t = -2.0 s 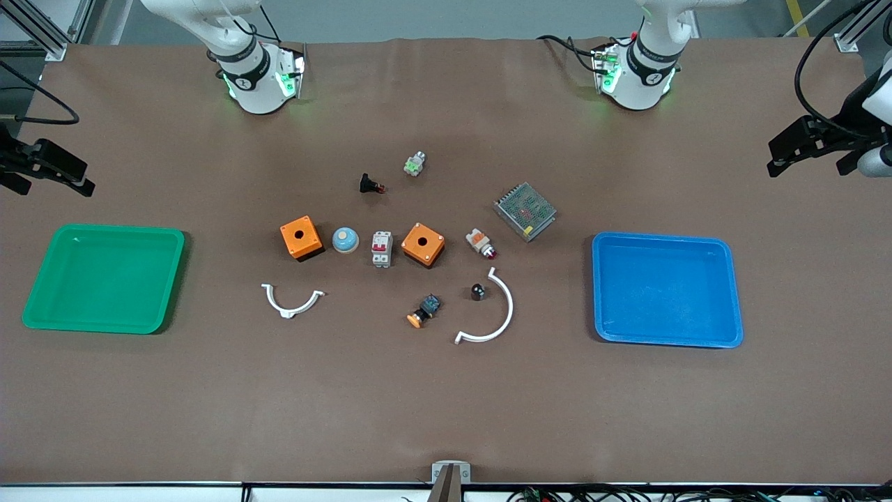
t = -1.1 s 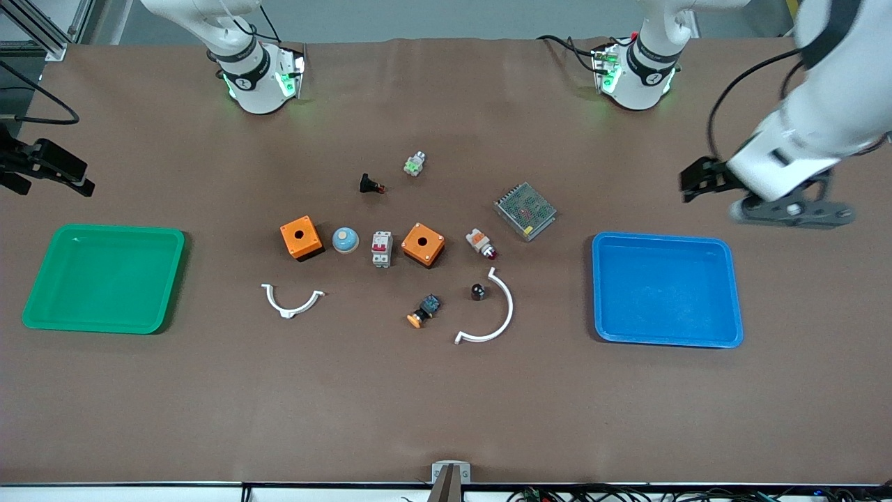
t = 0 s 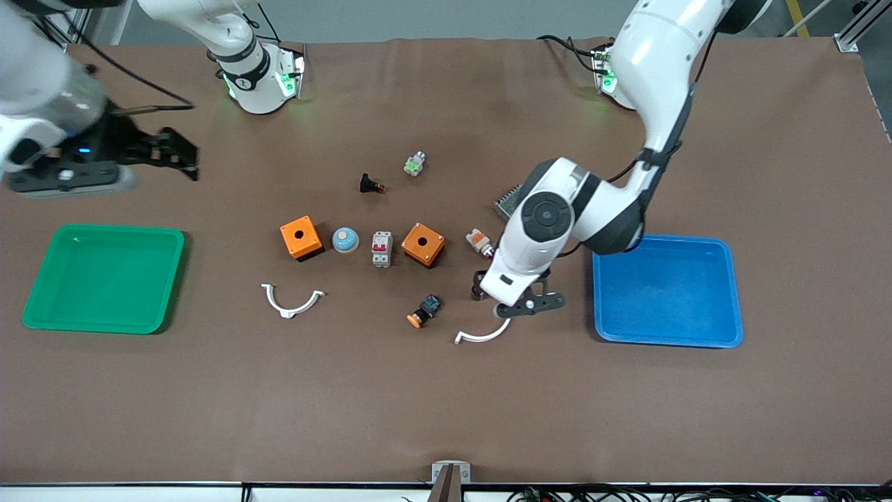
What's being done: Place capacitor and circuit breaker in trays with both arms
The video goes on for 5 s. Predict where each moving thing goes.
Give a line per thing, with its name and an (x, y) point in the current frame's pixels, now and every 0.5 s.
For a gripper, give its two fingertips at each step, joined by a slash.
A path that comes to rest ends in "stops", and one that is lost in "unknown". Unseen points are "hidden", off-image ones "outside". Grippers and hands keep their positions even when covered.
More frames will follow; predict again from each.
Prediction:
white and red circuit breaker: (382, 250) (382, 250) (382, 250) (382, 250) (382, 250) (382, 250) (382, 250) (381, 250) (372, 252) (305, 246) (179, 261)
robot's left gripper: (486, 290)/(521, 284) (468, 289)/(492, 284) (465, 290)/(488, 285) (466, 293)/(487, 289) (469, 295)/(482, 293) (502, 306)/(516, 302) (601, 326)/(615, 320) (677, 306)/(691, 300) (677, 296)/(690, 290) (673, 295)/(686, 290) (665, 300)/(678, 294)
robot's right gripper: (139, 182)/(196, 176) (289, 196)/(337, 196) (337, 225)/(379, 227) (347, 244)/(386, 246) (354, 248)/(391, 251) (359, 248)/(392, 251) (367, 248)/(391, 250) (370, 250)/(386, 251) (363, 249)/(379, 251) (289, 245)/(308, 249) (158, 265)/(176, 266)

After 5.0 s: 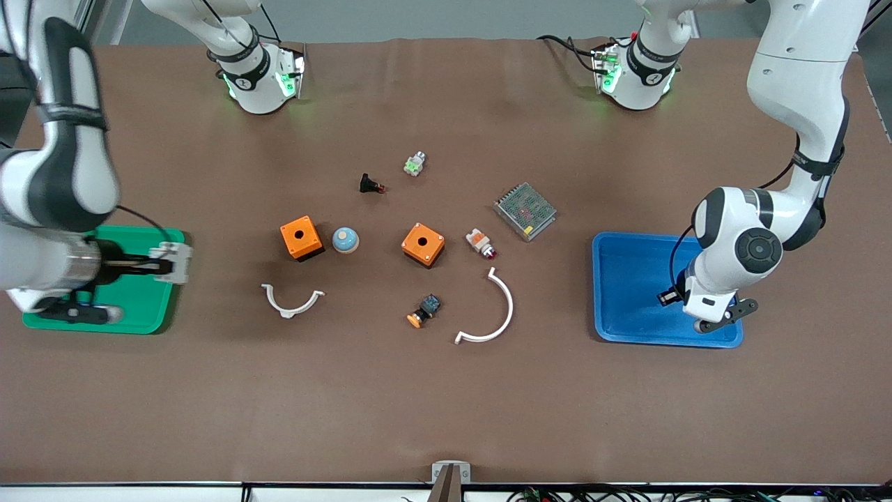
white and red circuit breaker: (173, 262) (99, 269) (81, 284) (90, 298) (96, 297) stops
robot's left gripper: (664, 301)/(679, 294) (668, 312)/(705, 296) (718, 275)/(770, 265) (751, 202)/(813, 201) (752, 175)/(815, 174) (737, 163)/(797, 164) (736, 161)/(796, 163) (739, 159)/(798, 161) (748, 159)/(807, 159) (752, 157)/(811, 156) (758, 157)/(818, 155)
robot's right gripper: (151, 264)/(169, 266) (70, 269)/(89, 271) (55, 287)/(73, 288) (70, 300)/(87, 301) (76, 297)/(92, 298) (70, 296)/(94, 297) (21, 259)/(68, 260) (47, 214)/(97, 215) (80, 194)/(133, 196) (53, 197)/(106, 201) (24, 195)/(81, 200)

